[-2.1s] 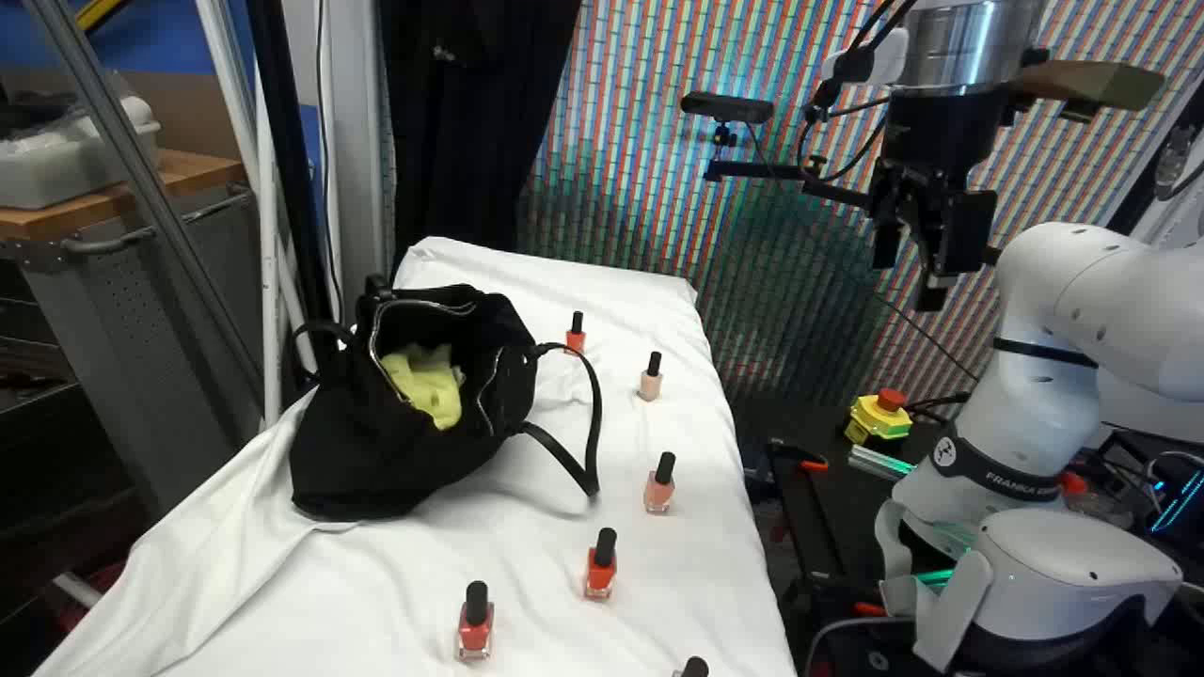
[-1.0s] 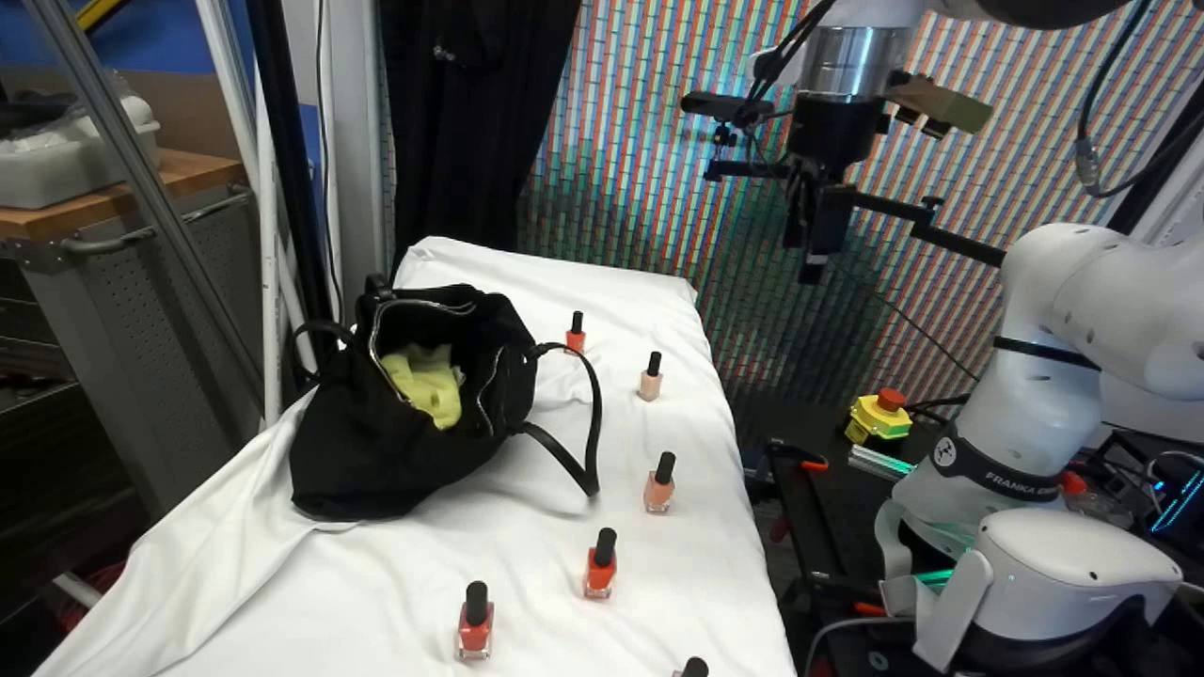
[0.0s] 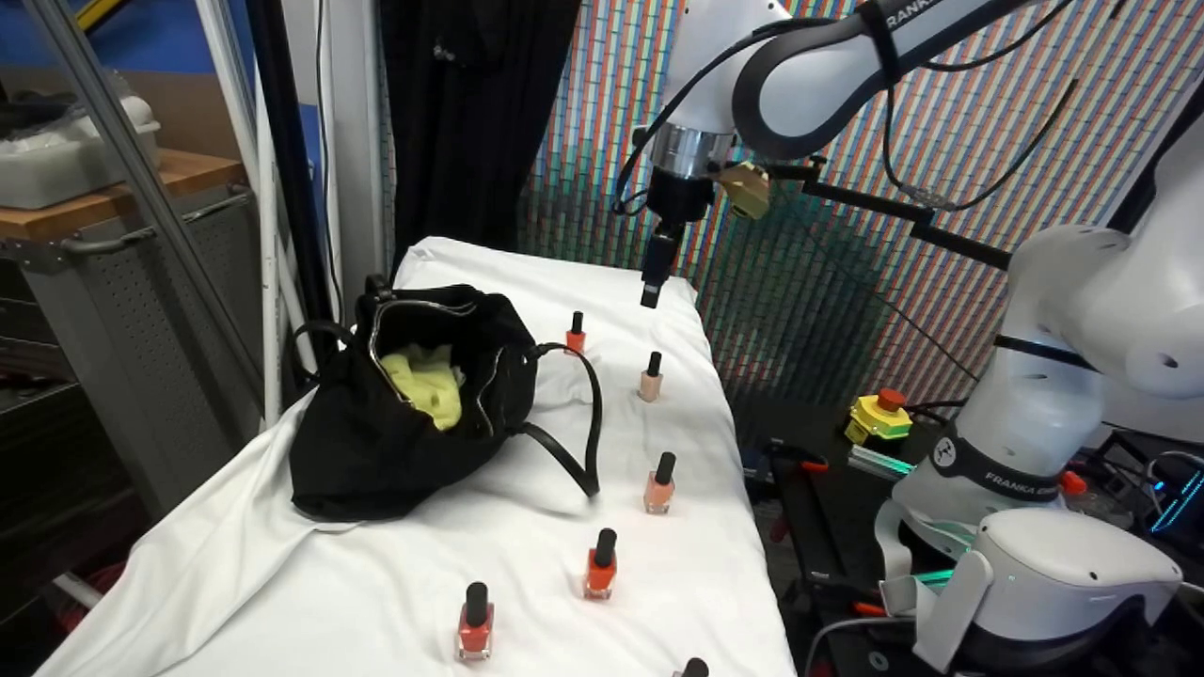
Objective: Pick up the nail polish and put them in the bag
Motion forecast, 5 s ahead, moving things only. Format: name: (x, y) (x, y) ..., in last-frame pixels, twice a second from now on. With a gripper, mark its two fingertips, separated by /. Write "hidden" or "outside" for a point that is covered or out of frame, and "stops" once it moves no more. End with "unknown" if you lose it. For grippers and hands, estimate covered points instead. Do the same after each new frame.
gripper: (660, 277)/(649, 304) (629, 290)/(611, 316) (612, 307)/(589, 331) (601, 316)/(574, 337) (600, 323)/(568, 341) (598, 332)/(564, 349) (600, 340)/(566, 357) (593, 330)/(558, 345) (589, 321)/(554, 336) (587, 325)/(552, 340) (586, 331)/(551, 347)

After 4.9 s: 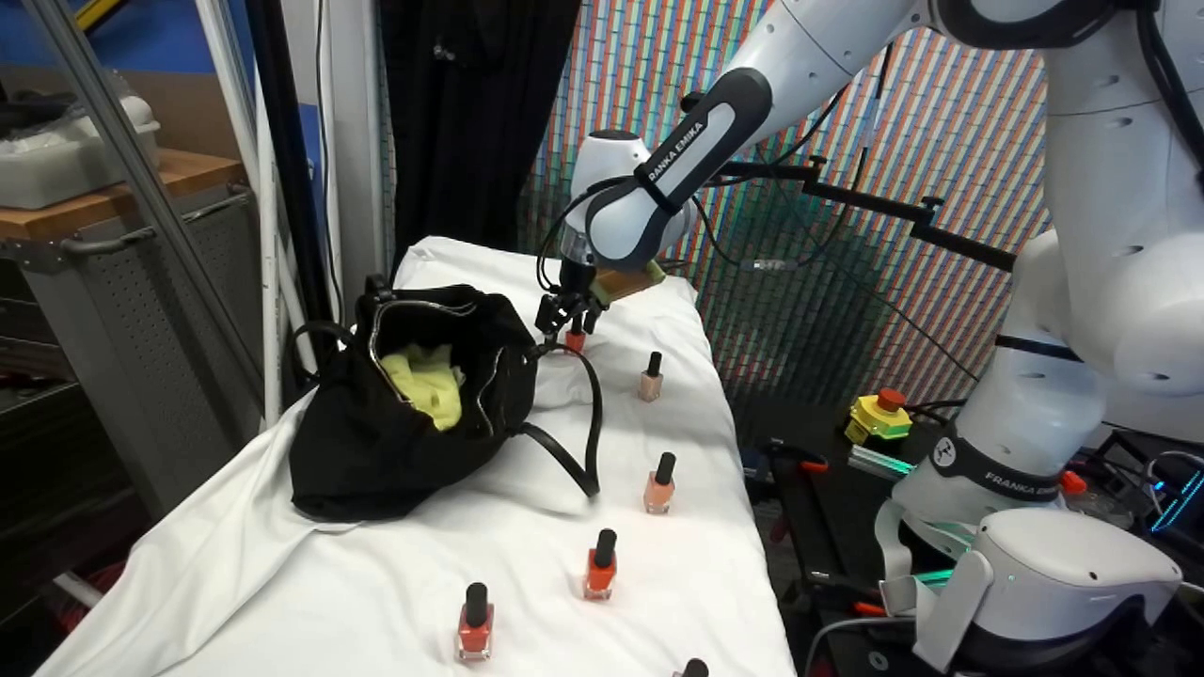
red nail polish bottle: (576, 335) (576, 335) (576, 335) (577, 335) (580, 322) (567, 296) (529, 299) (485, 318) (448, 325) (448, 403) (461, 416)
gripper: (586, 331)/(551, 347) (587, 332)/(552, 348) (581, 339)/(558, 350) (578, 342)/(563, 350) (584, 336)/(570, 345) (571, 293)/(557, 304) (523, 291)/(508, 306) (479, 317)/(461, 335) (447, 325)/(426, 341) (443, 318)/(408, 341) (460, 304)/(407, 337)

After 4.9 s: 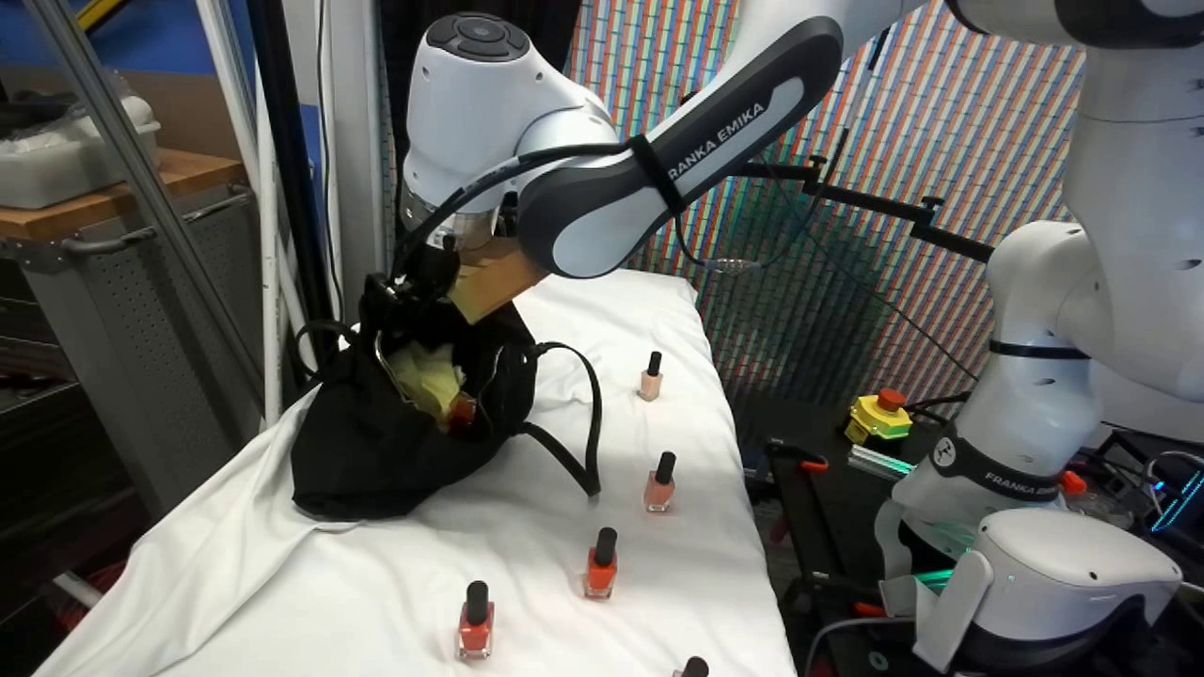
gripper: (455, 306)/(402, 339) (501, 289)/(457, 324) (603, 260)/(574, 293) (673, 284)/(648, 316) (703, 320)/(678, 351) (693, 347)/(668, 376) (679, 361)/(657, 389) (669, 372)/(650, 399) (666, 377)/(648, 403) stops

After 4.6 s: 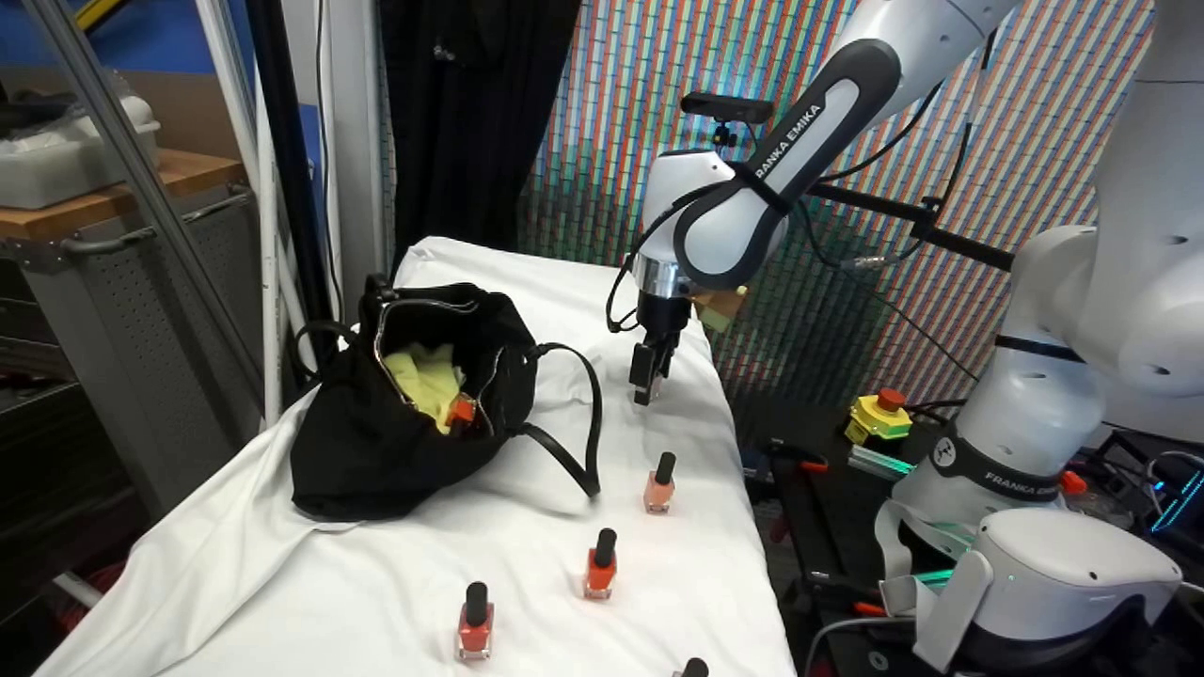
pale pink nail polish bottle: (651, 376) (651, 376) (651, 376) (649, 372) (646, 366) (623, 333) (567, 315) (507, 319) (459, 335) (445, 390) (442, 408)
gripper: (660, 376)/(643, 402) (660, 376)/(643, 402) (658, 382)/(644, 403) (655, 390)/(647, 402) (658, 388)/(650, 401) (628, 340)/(620, 357) (569, 317)/(561, 337) (512, 322)/(502, 343) (469, 328)/(457, 349) (457, 319)/(435, 354) (474, 307)/(444, 355)

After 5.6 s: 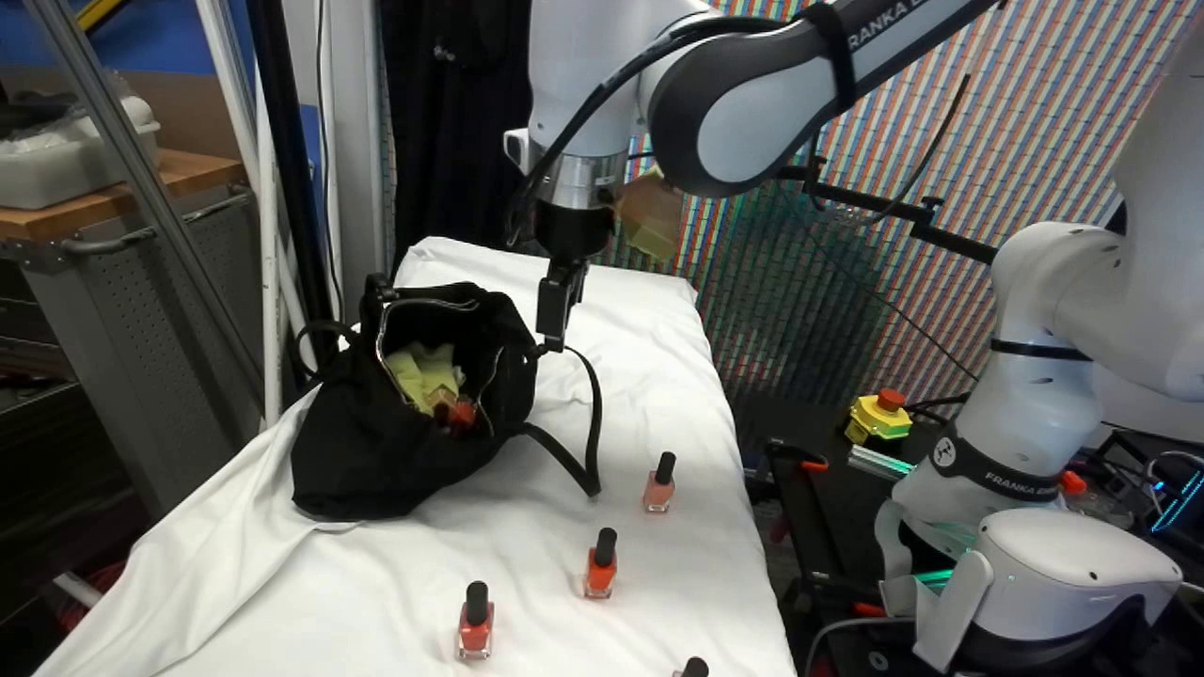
gripper: (572, 299)/(555, 346) (646, 329)/(638, 376) (682, 377)/(686, 428) (680, 413)/(691, 467) (672, 442)/(684, 497) (655, 455)/(666, 511) (647, 462)/(657, 518) stops

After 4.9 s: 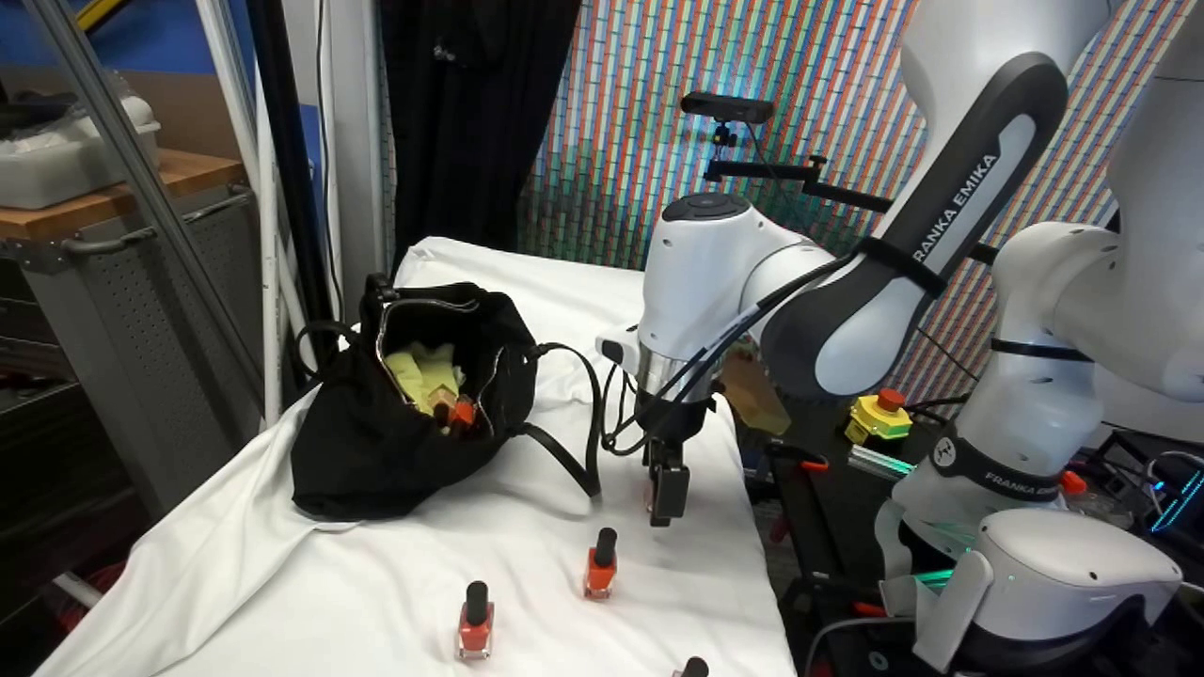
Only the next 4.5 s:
coral pink nail polish bottle: (660, 483) (660, 483) (660, 483) (660, 483) (660, 483) (657, 475) (639, 434) (622, 393) (579, 361) (514, 337)
gripper: (649, 465)/(659, 521) (648, 465)/(658, 521) (648, 465)/(658, 521) (648, 466)/(658, 521) (650, 482)/(656, 514) (655, 484)/(661, 508) (659, 460)/(665, 484) (627, 407)/(631, 430) (578, 361)/(577, 383) (519, 341)/(513, 364)

